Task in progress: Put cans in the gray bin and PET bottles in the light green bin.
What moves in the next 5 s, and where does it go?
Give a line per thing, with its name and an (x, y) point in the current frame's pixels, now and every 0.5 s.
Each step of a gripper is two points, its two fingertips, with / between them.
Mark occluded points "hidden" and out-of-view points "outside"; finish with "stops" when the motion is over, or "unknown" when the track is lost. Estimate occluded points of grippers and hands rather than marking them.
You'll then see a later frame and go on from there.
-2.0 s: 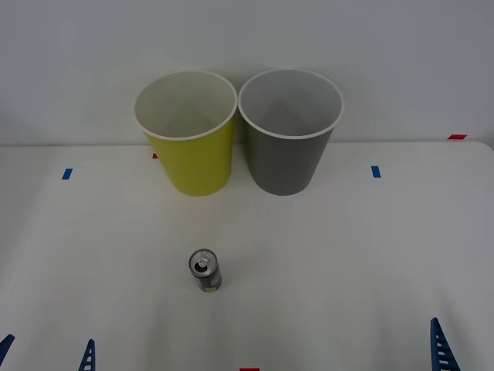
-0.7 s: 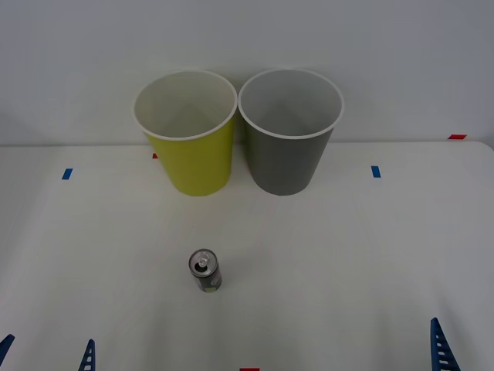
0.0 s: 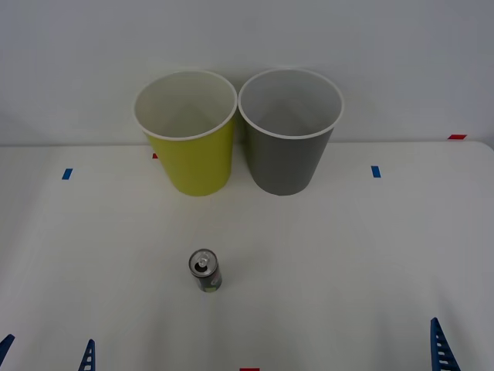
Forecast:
robot's left gripper: (88, 344)/(14, 339) (88, 344)/(14, 339) (88, 344)/(14, 339) (88, 344)/(14, 339) (88, 344)/(14, 339) (88, 344)/(14, 339) (88, 344)/(14, 339) (89, 344)/(15, 339) (99, 342)/(33, 323) (130, 340)/(79, 303) (160, 324)/(118, 283)

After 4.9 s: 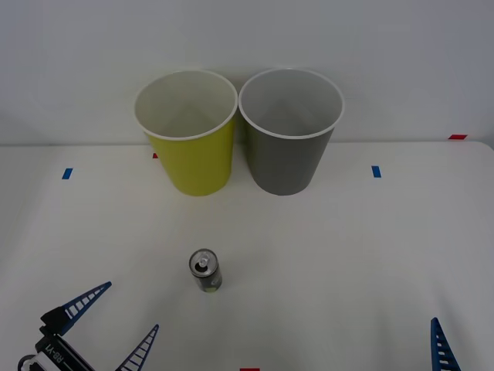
black soda can: (205, 271) (205, 271) (205, 271) (206, 271) (206, 271) (207, 272) (214, 269) (216, 269) (220, 253) (217, 227) (204, 181)
robot's left gripper: (154, 327)/(111, 287) (187, 316)/(150, 274) (200, 308)/(166, 267) (221, 296)/(187, 258) (236, 288)/(202, 251) (241, 277)/(210, 243) (231, 259)/(225, 253) (229, 257)/(228, 256) (234, 242)/(233, 240) (229, 213)/(228, 211) (220, 168)/(219, 166)

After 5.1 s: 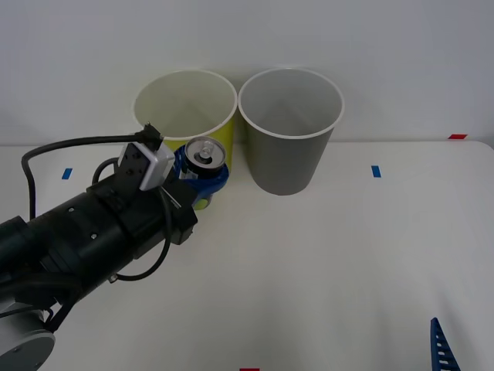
black soda can: (202, 173) (177, 127) (165, 53) (205, 23) (252, 0) (280, 6) (299, 17) (306, 28) hidden hidden hidden
robot's left gripper: (217, 156)/(216, 155) (193, 110)/(191, 109) (189, 30)/(187, 29) outside outside outside outside (325, 11)/(324, 11) (340, 19)/(317, 10) (358, 18)/outside (328, 6)/outside

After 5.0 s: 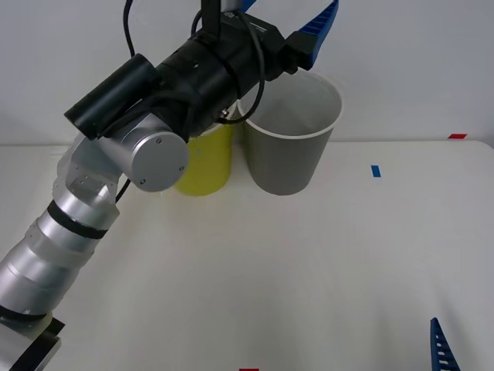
robot's left gripper: (328, 6)/outside (249, 43)/(188, 18) (183, 98)/(121, 70) (160, 133)/(98, 108) (155, 146)/(89, 120) (146, 207)/(82, 187) (145, 287)/(84, 269) (131, 328)/(68, 317) (114, 351)/(42, 346) (109, 362)/(35, 359) (109, 362)/(35, 359)

